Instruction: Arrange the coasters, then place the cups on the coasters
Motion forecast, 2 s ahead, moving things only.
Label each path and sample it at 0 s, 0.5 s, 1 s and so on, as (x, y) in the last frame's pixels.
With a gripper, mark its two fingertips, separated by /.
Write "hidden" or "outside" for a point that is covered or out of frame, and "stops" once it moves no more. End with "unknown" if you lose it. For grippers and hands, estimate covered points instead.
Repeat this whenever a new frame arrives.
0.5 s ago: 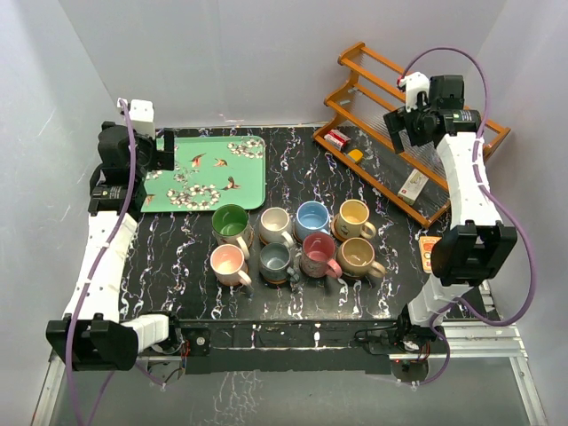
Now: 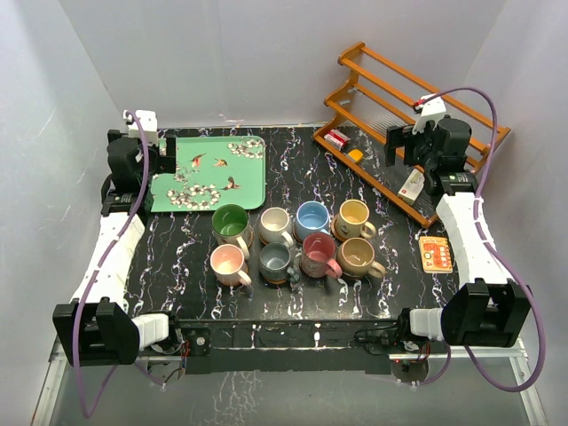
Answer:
robot's left gripper: (129, 146)/(167, 149) (135, 151)/(172, 153) (133, 151)/(171, 153) (136, 153)/(173, 156) (138, 154)/(175, 158)
robot's right gripper: (386, 146)/(420, 139) (390, 150)/(426, 141) (399, 150)/(438, 140) (395, 155)/(431, 142) (393, 160)/(428, 147)

